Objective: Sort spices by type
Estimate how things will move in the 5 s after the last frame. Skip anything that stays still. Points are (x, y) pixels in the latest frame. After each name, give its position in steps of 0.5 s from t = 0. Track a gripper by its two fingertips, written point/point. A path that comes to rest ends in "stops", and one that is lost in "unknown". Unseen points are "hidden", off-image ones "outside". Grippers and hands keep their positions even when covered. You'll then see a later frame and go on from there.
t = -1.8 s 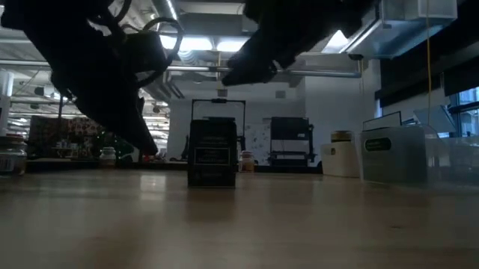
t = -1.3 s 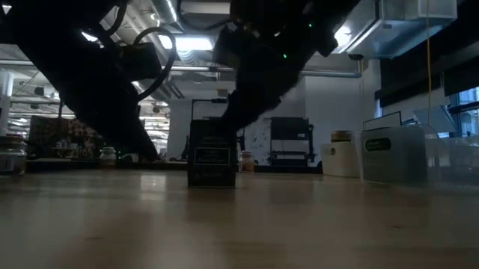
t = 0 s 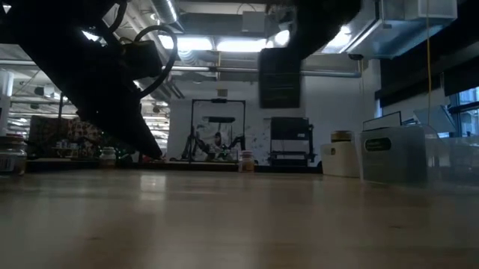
black spice tin: (280, 78) (343, 93) (405, 109) (441, 124) (436, 140) (432, 153) stops
robot's left gripper: (159, 157)/(161, 157) (164, 154)/(168, 154) (173, 151)/(177, 150) (173, 150)/(177, 151) (175, 150)/(180, 150) (177, 149)/(181, 149) (177, 149)/(182, 148) (202, 129)/(208, 128) (210, 117)/(218, 118) (166, 109)/(178, 114) (138, 104)/(148, 111)
robot's right gripper: (279, 73)/(278, 75) (350, 78)/(352, 79) (410, 95)/(415, 96) (435, 137)/(441, 136) (419, 150)/(427, 150) (420, 146)/(431, 146) (416, 105)/(422, 107) (313, 61)/(311, 62) (277, 121)/(278, 113) (267, 118)/(268, 115) (270, 120)/(271, 119)

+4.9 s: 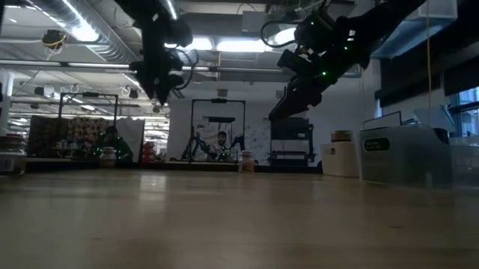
glass jar of brown spice: (108, 157) (108, 157) (108, 157) (108, 157) (108, 157) (108, 157) (108, 157) (114, 158) (132, 159) (158, 159) (183, 160)
robot's left gripper: (150, 99)/(160, 105) (118, 123)/(127, 132) (108, 135)/(118, 144) (109, 141)/(119, 150) (109, 144)/(118, 153) (109, 145)/(118, 153) (112, 148)/(121, 156) (116, 148)/(124, 155) (135, 148)/(141, 155) (153, 149)/(158, 156) (167, 149)/(169, 156)
robot's right gripper: (270, 120)/(270, 118) (270, 130)/(270, 128) stops

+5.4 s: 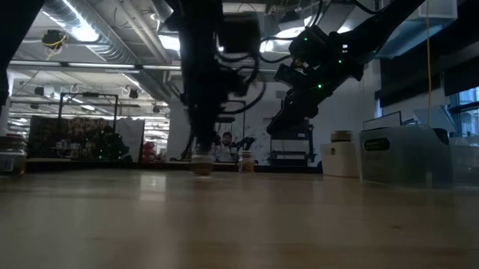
glass jar of brown spice: (202, 161) (222, 162) (223, 162) (223, 162) (223, 162) (223, 162) (226, 152) (236, 128) (300, 60) (406, 4) hidden
robot's left gripper: (203, 146)/(207, 151) (220, 111)/(223, 110) (174, 116)/(179, 115) (142, 160)/(154, 153) (144, 152)/(157, 145) (147, 149)/(160, 143) (147, 149)/(160, 143) (147, 149)/(160, 143) (149, 147)/(162, 141) (158, 137)/(169, 127) (157, 135)/(168, 123)
robot's right gripper: (268, 133)/(268, 130) (265, 129)/(266, 130) (241, 94)/(241, 99) (224, 128)/(227, 134) (215, 149)/(221, 152) (213, 152)/(217, 154) (214, 148)/(218, 150) (226, 115)/(228, 120) (289, 34)/(282, 50) outside outside

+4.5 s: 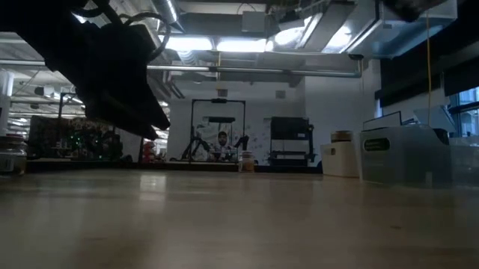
robot's left gripper: (158, 137)/(169, 127) (157, 135)/(167, 123) (161, 131)/(171, 118) (162, 131)/(173, 119) (163, 132)/(173, 119) (163, 131)/(172, 120) (169, 129)/(173, 125) (179, 131)/(184, 134) (165, 144)/(163, 157) (156, 145)/(158, 157) (158, 141)/(161, 152)
robot's right gripper: outside outside outside outside outside outside (328, 80)/(331, 89) (275, 92)/(285, 97) (255, 103)/(267, 106) (241, 134)/(253, 136) (240, 157)/(253, 157)

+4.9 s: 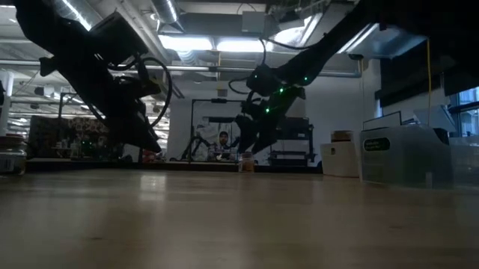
glass jar of orange spice: (246, 161) (248, 162) (243, 157) (232, 139) (242, 122) (280, 102) (368, 61) hidden hidden hidden hidden
robot's left gripper: (158, 141)/(161, 152) (159, 140)/(162, 151) (159, 140)/(163, 150) (159, 140)/(164, 149) (160, 140)/(168, 144) (170, 130)/(180, 130) (172, 128)/(182, 127) (174, 126)/(184, 123) stops
robot's right gripper: (240, 152)/(252, 154) (242, 157)/(251, 158) (238, 156)/(246, 156) (220, 129)/(228, 131) (234, 113)/(241, 115) (265, 96)/(271, 99) (354, 45)/(358, 55) outside outside outside outside

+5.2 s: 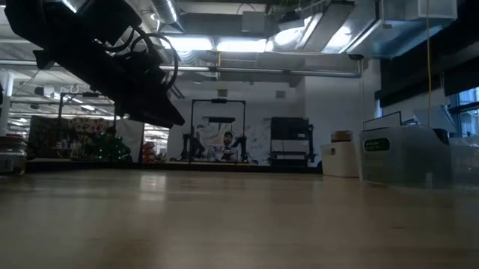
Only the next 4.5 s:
glass spice jar with barcode: (10, 155) (10, 155) (10, 155) (10, 155) (9, 156) (4, 156) (31, 155) (113, 140) (131, 159) (137, 162)
robot's left gripper: (173, 126)/(184, 124) (178, 113)/(184, 108) (79, 124)/(75, 123) (27, 134)/(16, 142) (23, 141)/(6, 150) (7, 152)/outside (31, 150)/(13, 154) (108, 136)/(97, 136) (132, 157)/(117, 160) (143, 140)/(127, 140)
robot's right gripper: outside outside (419, 56)/(414, 63) (407, 69)/(402, 73) stops

